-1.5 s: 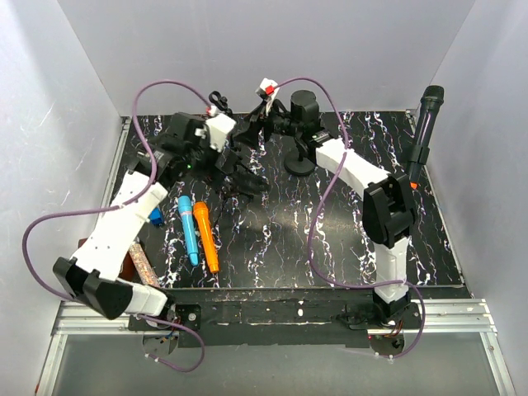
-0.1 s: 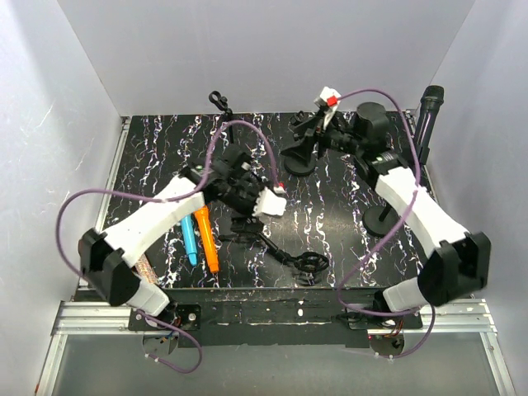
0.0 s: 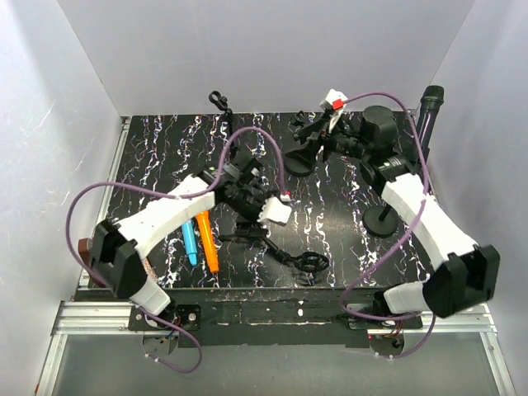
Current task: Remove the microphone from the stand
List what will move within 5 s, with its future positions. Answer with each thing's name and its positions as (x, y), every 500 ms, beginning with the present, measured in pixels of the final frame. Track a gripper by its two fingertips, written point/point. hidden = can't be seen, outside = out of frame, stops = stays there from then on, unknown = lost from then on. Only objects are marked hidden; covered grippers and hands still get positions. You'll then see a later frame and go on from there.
tripod stand with shock mount: (279, 252) (279, 250) (279, 248) (268, 223) (233, 184) (200, 156) (190, 153) (181, 151) (178, 150) (180, 151) (190, 148)
robot's left gripper: (270, 219)/(261, 240) (278, 251)/(269, 264) (287, 257)/(285, 260) (281, 216)/(280, 221) (253, 167)/(257, 171) (208, 143)/(213, 146) (203, 147)/(208, 149) (188, 133)/(194, 133) (171, 136)/(191, 137) (168, 125)/(196, 131) (180, 140)/(202, 144)
robot's right gripper: (286, 151)/(298, 131) (309, 153)/(328, 133) (314, 158)/(334, 140) (320, 155)/(340, 135) (324, 150)/(343, 128) (325, 149)/(344, 127) (323, 149)/(342, 128) (325, 159)/(344, 137) (325, 164)/(344, 143) (321, 160)/(340, 140) (319, 164)/(337, 144)

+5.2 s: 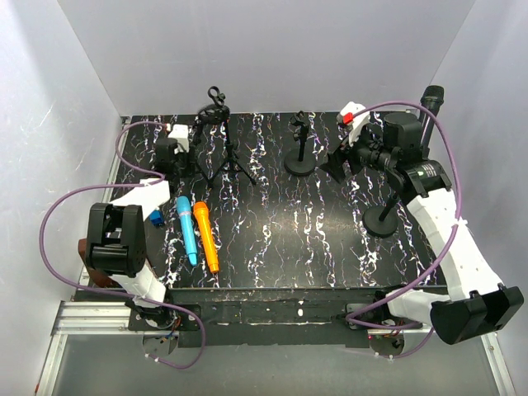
tripod stand with shock mount: (198, 147) (180, 146) (171, 146) stops
tripod stand with ring clip: (229, 142) (230, 141) (230, 140) (231, 140) (234, 139) (237, 139) (245, 147) (254, 161) (255, 163) stops
robot's left gripper: (176, 163)/(190, 164) (170, 180)/(175, 179) (156, 189)/(167, 187) (194, 142)/(213, 152) (223, 131)/(236, 139) (240, 122)/(241, 123) (251, 126)/(253, 127) (257, 139)/(259, 139) (258, 141)/(260, 141) stops
robot's right gripper: (321, 164)/(339, 144) (320, 167)/(338, 147) (319, 167)/(337, 148) (316, 165)/(334, 146) (318, 169)/(336, 150) (317, 172)/(334, 152) (285, 163)/(297, 156) (261, 166)/(269, 162) (259, 166)/(264, 164) (259, 165)/(262, 164) (260, 166)/(260, 165)

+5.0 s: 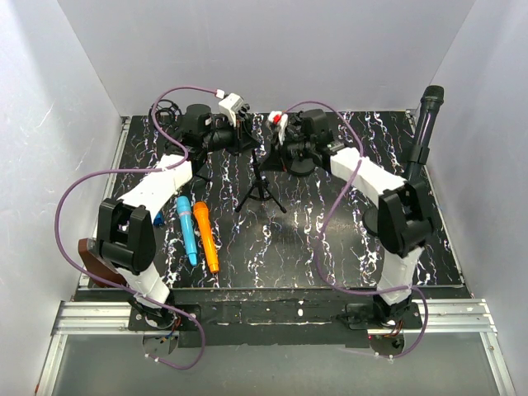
tripod stand with ring clip: (257, 165) (257, 172) (257, 172) (257, 172) (256, 174) (253, 165) (253, 146) stops
robot's left gripper: (259, 144)/(260, 145) (259, 150)/(260, 151) (259, 151)/(260, 152) (258, 151)/(260, 152) (258, 152)/(260, 153) (257, 149)/(258, 150) (243, 124)/(261, 135) (224, 136)/(246, 149) (236, 152)/(254, 164) (246, 157)/(264, 169) (246, 160)/(263, 174)
robot's right gripper: (260, 167)/(260, 166) (267, 182)/(267, 158) (261, 164)/(269, 150) (260, 173)/(269, 167) (271, 192)/(281, 187) (280, 184)/(288, 173) (285, 188)/(293, 177) (292, 187)/(301, 175) (376, 160)/(409, 137) (425, 143)/(459, 147) (413, 136)/(441, 141)

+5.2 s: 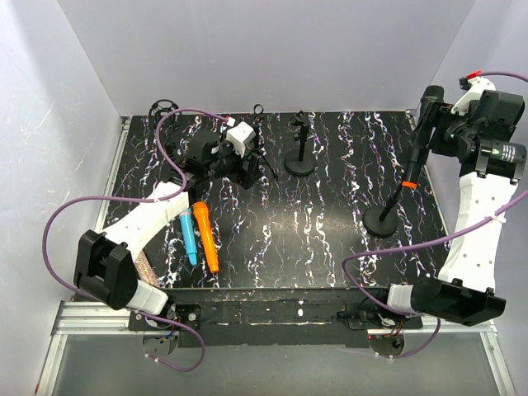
black microphone with orange end: (422, 136) (410, 135) (348, 132) (301, 134) (288, 135) (282, 125) (275, 119) (279, 120) (297, 125) (304, 124) (307, 117)
tall round-base microphone stand: (393, 198) (388, 197) (335, 192) (298, 184) (288, 181) (286, 175) (285, 171) (286, 173) (292, 178) (294, 178) (294, 172)
robot's left gripper: (245, 160)/(262, 174) (244, 161)/(262, 175) (246, 140)/(267, 158) (253, 125)/(271, 146) (270, 120)/(283, 139) (270, 110)/(282, 131) (238, 120)/(256, 143) (236, 139)/(253, 160) (269, 130)/(278, 156) (303, 138)/(306, 160) (304, 141)/(306, 149)
robot's right gripper: (411, 136)/(437, 141) (400, 150)/(414, 151) (331, 149)/(339, 142) (294, 151)/(297, 141) (292, 155)/(294, 143) (275, 136)/(279, 125) (263, 133)/(275, 118) (256, 121)/(265, 113) (277, 132)/(280, 123) (284, 131)/(285, 122) (286, 128)/(287, 119)

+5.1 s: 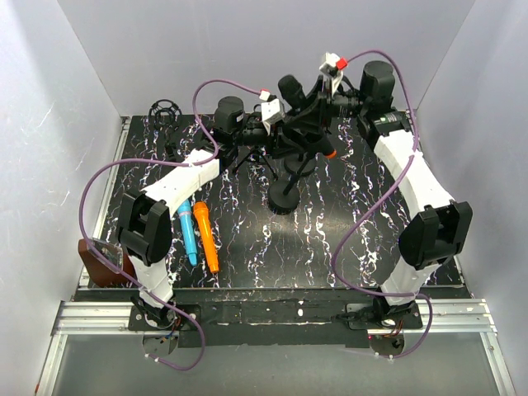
black microphone with orange end: (307, 116) (331, 63) (329, 98) (328, 90) (315, 79) (291, 61) (202, 98) (221, 184) (223, 216) (226, 229) (226, 230)
tall round-base microphone stand: (295, 170) (295, 168) (285, 168) stops
robot's left gripper: (304, 140)/(305, 149) (299, 133)/(304, 147) (289, 119)/(302, 139) (299, 91)/(313, 112) (319, 93)/(329, 106) (309, 87)/(316, 94) (202, 124)/(213, 126) (220, 208)/(228, 210) (223, 237)/(231, 237) (216, 244)/(230, 243) (219, 226)/(235, 226)
robot's right gripper: (286, 122)/(287, 113) (305, 67)/(311, 55) (308, 106)/(315, 99) (308, 94)/(315, 88) (292, 74)/(300, 68) (293, 75)/(309, 63) (309, 110)/(328, 94) (306, 119)/(324, 106) (303, 126)/(320, 115) (302, 128)/(318, 118) (307, 130)/(324, 118)

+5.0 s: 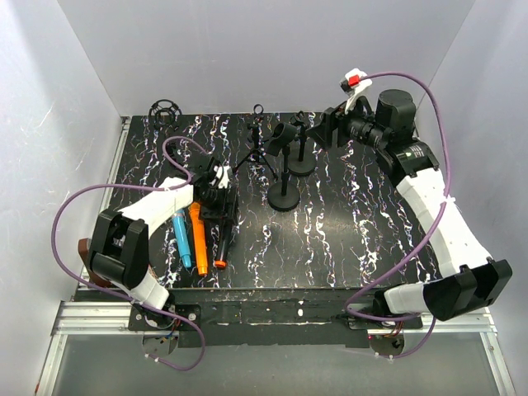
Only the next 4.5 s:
robot's left gripper: (219, 223)/(236, 224) (244, 160)/(259, 176) (252, 132)/(265, 153) (240, 138)/(256, 163) (238, 143)/(254, 165) (262, 168)/(277, 186) (276, 168)/(287, 177) (283, 162)/(287, 166) (279, 161)/(284, 165) (284, 175)/(288, 180)
robot's right gripper: (307, 130)/(324, 118) (324, 147)/(339, 137) (302, 164)/(311, 152) (284, 151)/(289, 139) (276, 148)/(277, 142) (279, 139)/(284, 136) (282, 134)/(288, 133) (285, 131)/(292, 131) (294, 132)/(303, 135) (295, 144)/(299, 143)

